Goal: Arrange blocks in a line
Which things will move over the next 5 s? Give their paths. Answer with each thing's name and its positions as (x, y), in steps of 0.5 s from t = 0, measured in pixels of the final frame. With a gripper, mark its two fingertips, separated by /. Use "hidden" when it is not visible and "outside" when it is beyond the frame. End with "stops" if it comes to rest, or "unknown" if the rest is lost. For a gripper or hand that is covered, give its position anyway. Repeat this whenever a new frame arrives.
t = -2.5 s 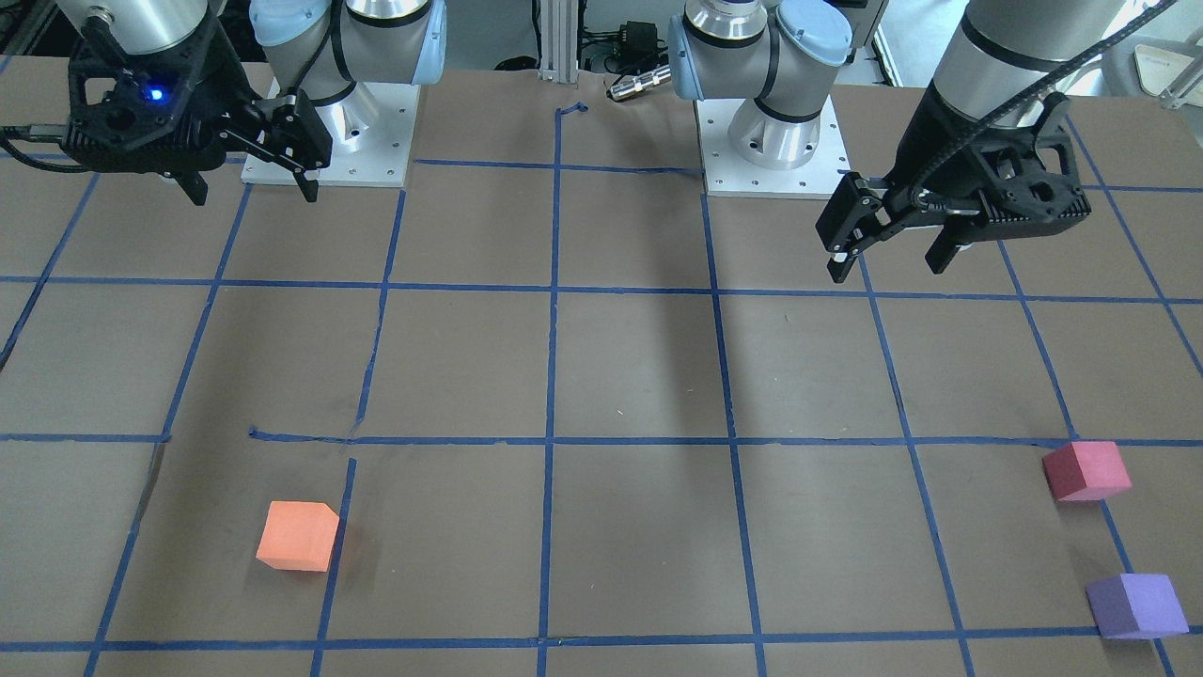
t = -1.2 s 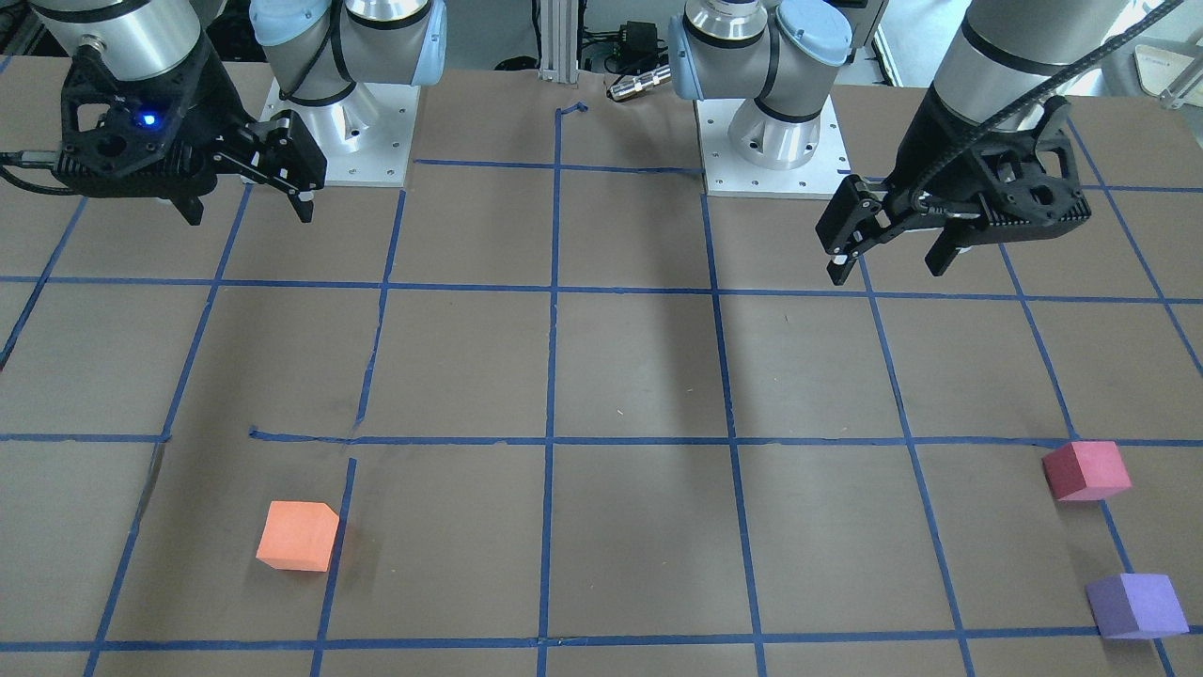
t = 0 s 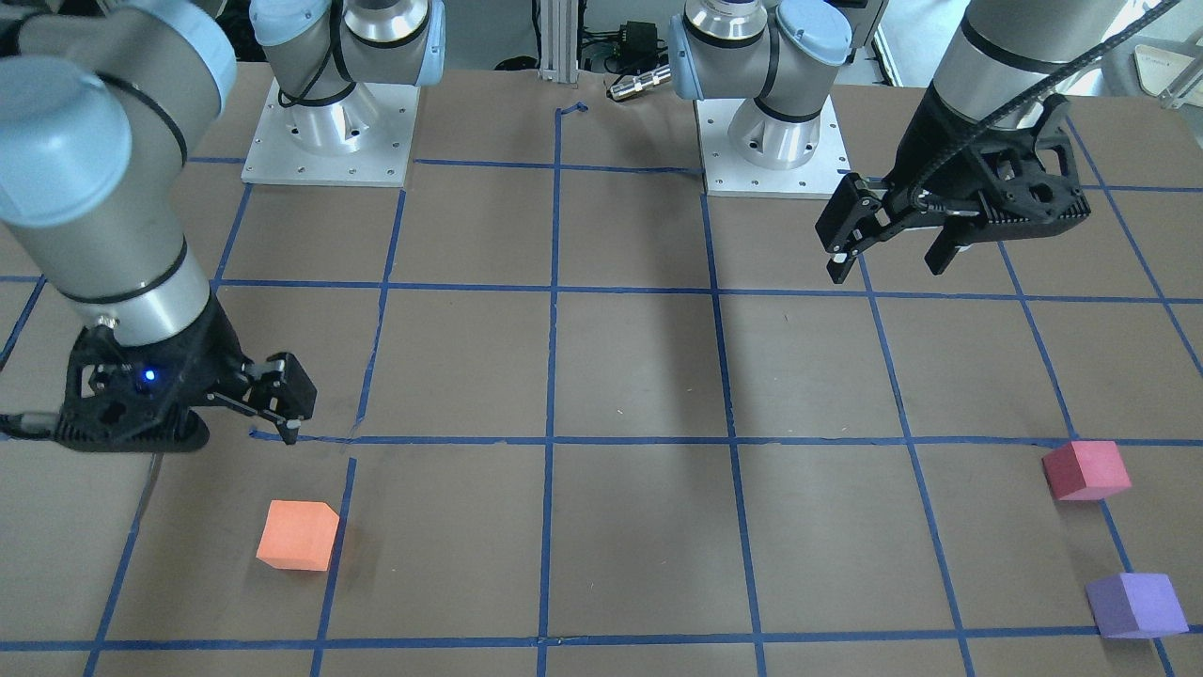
orange block: (297, 536) (297, 536) (297, 536) (297, 536) (366, 534) (438, 532) (506, 525) (558, 500) (570, 491) stops
robot's right gripper: (289, 430)/(187, 431) (304, 556)/(216, 558) (319, 560)/(237, 560) (335, 534)/(261, 535) (322, 552)/(275, 553) (394, 559)/(346, 560) (541, 509)/(495, 510) (590, 489)/(547, 490) (594, 482)/(552, 484) stops

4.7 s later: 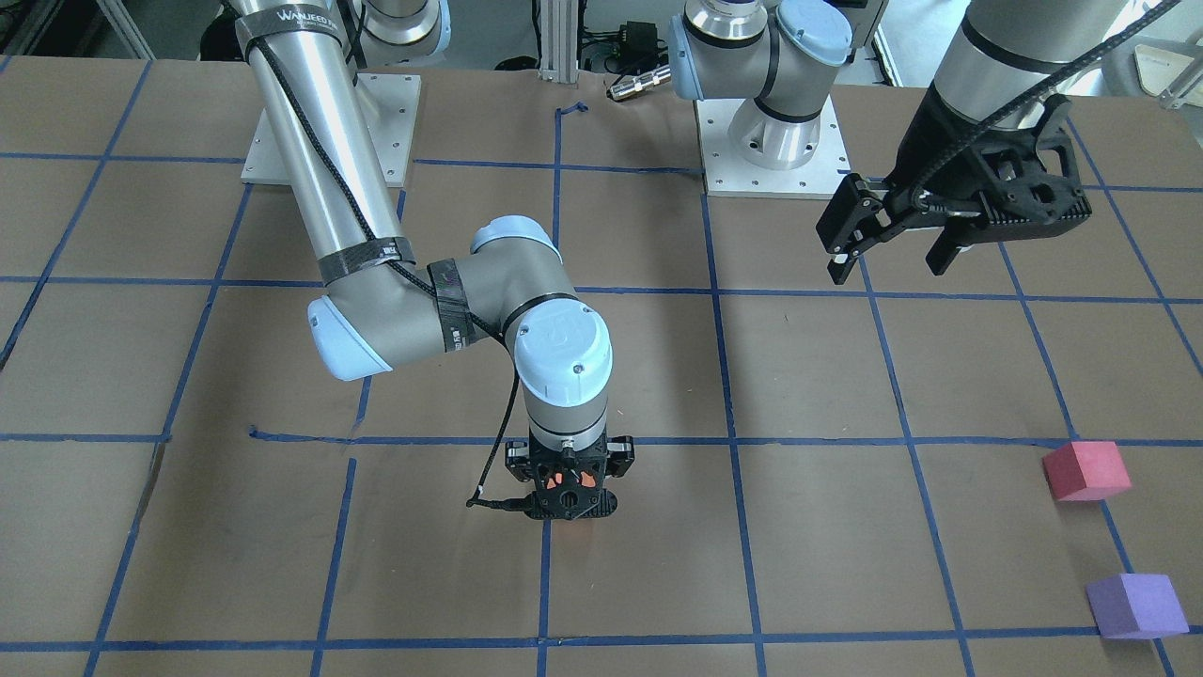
orange block: (573, 485) (573, 485) (573, 485) (573, 485) (573, 485) (573, 485) (573, 485) (573, 485) (573, 485) (573, 485) (649, 502)
robot's left gripper: (926, 269)/(837, 277) (926, 269)/(837, 278) (926, 269)/(837, 277) (926, 269)/(837, 277) (926, 281)/(838, 291) (849, 400)/(762, 410) (707, 492)/(622, 485) (639, 512)/(564, 499) (615, 508)/(543, 496) (607, 499)/(537, 495) (611, 493)/(561, 494)
robot's right gripper: (594, 479)/(552, 480) (601, 478)/(547, 480) (599, 475)/(523, 478) (438, 389)/(345, 395) (339, 229)/(233, 236) (304, 224)/(198, 227) stops

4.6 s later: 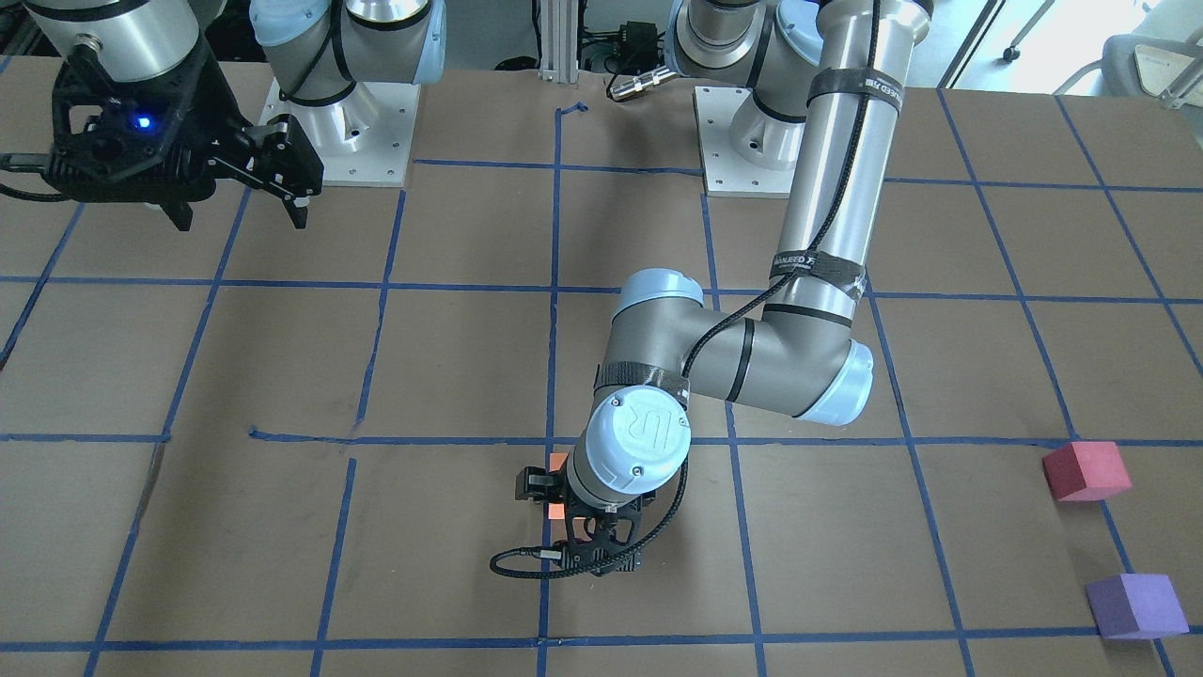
orange block: (573, 485) (660, 504) (747, 524) (835, 543) (946, 536) (1059, 529) (1148, 523) (1133, 524) (1123, 527) (1118, 530) (1113, 534)
robot's left gripper: (607, 498)/(538, 495) (615, 492)/(565, 493) (713, 519)/(672, 528) (981, 555)/(940, 570) (1166, 558)/(1125, 573) (1179, 535)/(1140, 548) (1163, 533)/(1122, 537) (1150, 537)/(1108, 536) (1125, 539)/(1085, 536) stops

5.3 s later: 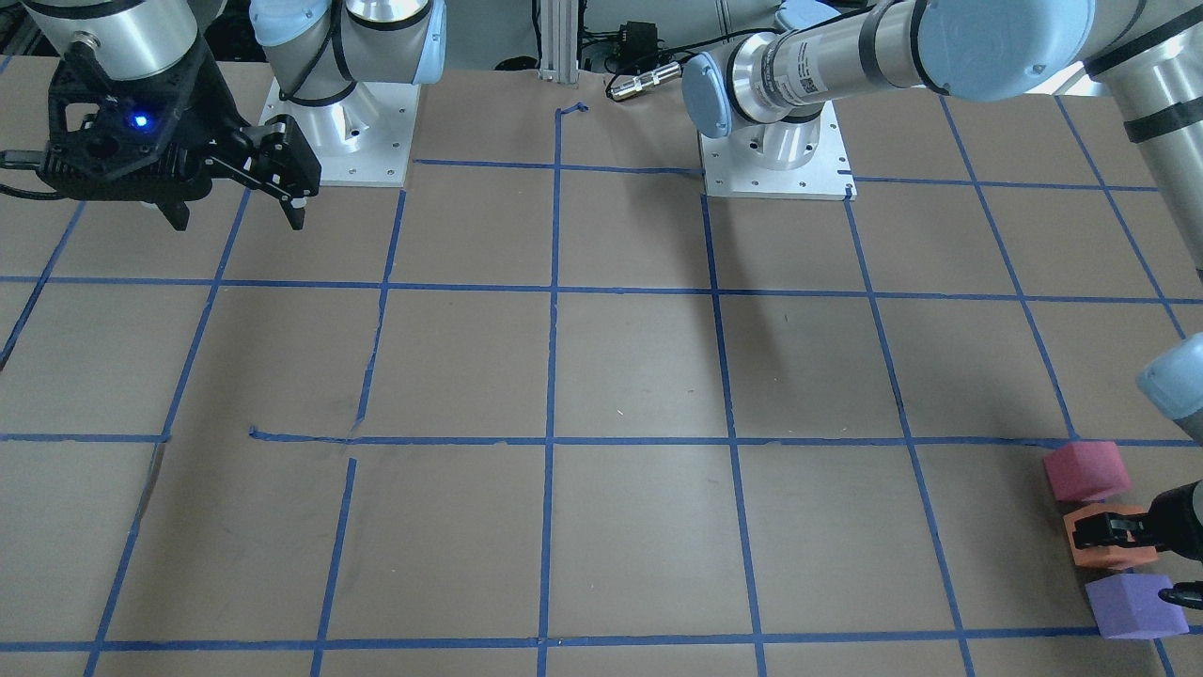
robot's left gripper: (1158, 543)/(1086, 539) outside/(1132, 486) (1148, 372)/(1061, 379) (985, 305)/(893, 310) (892, 256)/(800, 262) (869, 242)/(779, 246) stops

